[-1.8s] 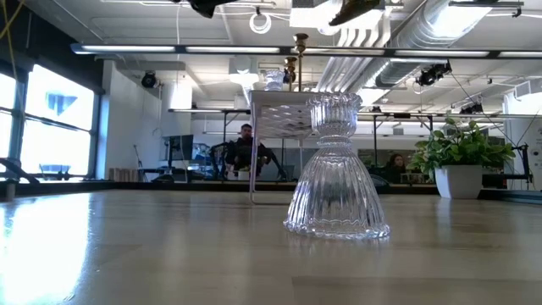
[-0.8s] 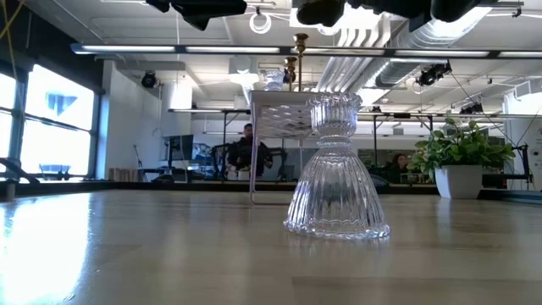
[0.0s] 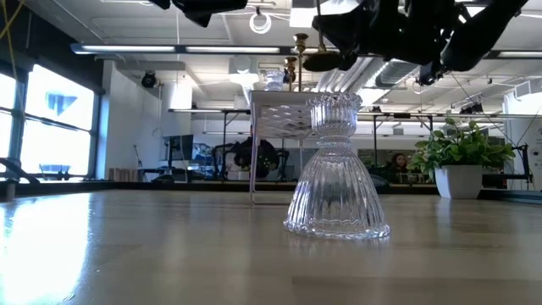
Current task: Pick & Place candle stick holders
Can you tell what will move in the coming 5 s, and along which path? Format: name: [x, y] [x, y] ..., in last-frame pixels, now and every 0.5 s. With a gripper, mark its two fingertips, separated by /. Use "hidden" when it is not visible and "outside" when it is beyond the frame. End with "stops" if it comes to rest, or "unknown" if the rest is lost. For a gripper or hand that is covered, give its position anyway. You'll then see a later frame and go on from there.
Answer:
tall brass candlestick holder: [321, 30] [310, 41] [304, 48] [303, 53] [302, 53] [302, 50] [299, 51] stops
robot's left gripper: [245, 0]/outside outside stops
robot's right gripper: [313, 19]/[312, 19] [302, 42]/[302, 43] [297, 55]/[297, 55] [297, 65]/[297, 65] [298, 71]/[298, 72] [297, 64]/[297, 65] [294, 67]/[294, 67] [295, 71]/[295, 72] [289, 70]/[288, 71] [288, 72]/[288, 73] [289, 79]/[288, 81]

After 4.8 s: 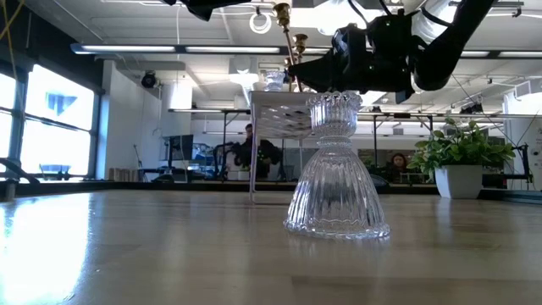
tall brass candlestick holder: [294, 51] [302, 52] [307, 53] stops
robot's left gripper: outside outside outside [245, 7]/outside [244, 10]/[238, 3] [243, 14]/[236, 7] [241, 18]/[234, 11] [238, 19]/[231, 12] [258, 52]/[248, 43] [276, 62]/[269, 54] [280, 67]/[265, 46]
robot's right gripper: [288, 75]/[288, 76] [288, 84]/[288, 87] [288, 78]/[286, 86] [285, 78]/[285, 86] [287, 71]/[286, 78] [300, 51]/[298, 59] [310, 55]/[311, 62] [332, 3]/[327, 17] outside outside outside

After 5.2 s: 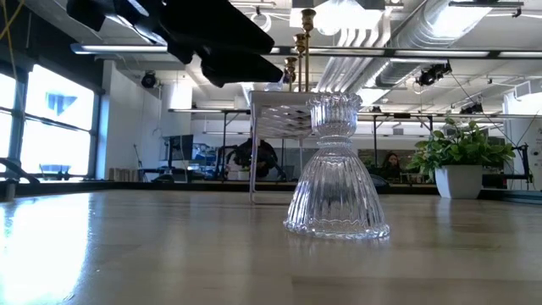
ribbed clear glass candlestick holder: [336, 168] [336, 168] [336, 168] [336, 168] [336, 168] [337, 168] [337, 168] [336, 167] [330, 158] [328, 149] [327, 134]
robot's left gripper: [281, 74]/[269, 46] [289, 107]/[283, 74] [302, 108]/[293, 68] [322, 114]/[312, 70] [332, 128]/[315, 78] [338, 122]/[316, 70] [354, 142]/[327, 89] [359, 143]/[329, 91] [352, 133]/[330, 101] [347, 133]/[333, 113] [350, 111]/[338, 92]

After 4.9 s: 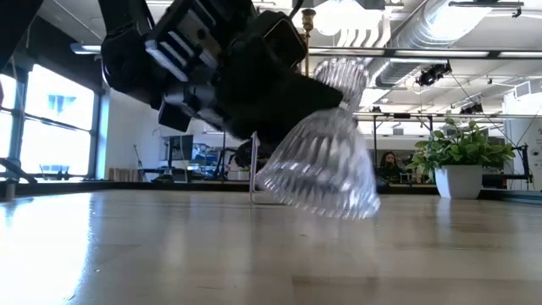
ribbed clear glass candlestick holder: [326, 141] [333, 105] [319, 68] [300, 31] [285, 18] [277, 43] [274, 64] [278, 70] stops
robot's left gripper: [346, 124]/[333, 105] [350, 97]/[341, 81] [339, 28]/[334, 11] outside outside [277, 33]/[282, 28] [281, 56]/[287, 52] [284, 63]/[290, 59] [287, 67]/[293, 64] [282, 76]/[293, 69] [261, 39]/[270, 30]

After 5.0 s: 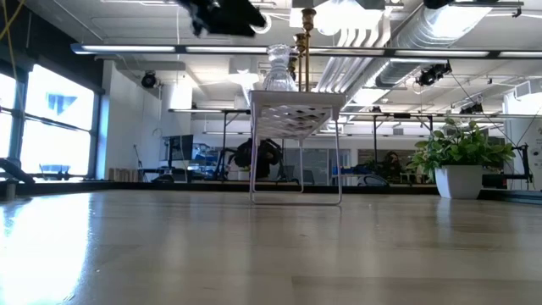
robot's left gripper: [261, 39]/[270, 30] [203, 9]/[209, 0] outside outside [119, 8]/[119, 8] [125, 25]/[125, 25] [131, 49]/[131, 49] [131, 64]/[131, 64] stops
robot's right gripper: outside outside outside outside outside [468, 5]/[468, 5] [466, 21]/[465, 21] [472, 22]/[472, 22] [484, 22]/[484, 22] [490, 1]/[490, 1] [472, 19]/[472, 19]

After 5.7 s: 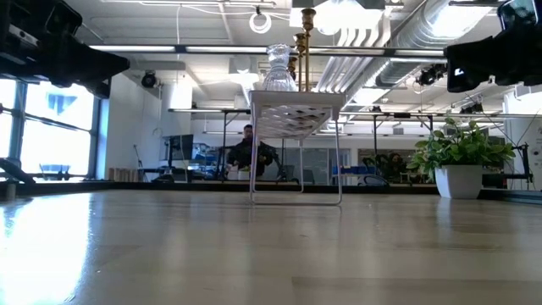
robot's right gripper: [445, 51]/[445, 51] [443, 65]/[443, 65] stops

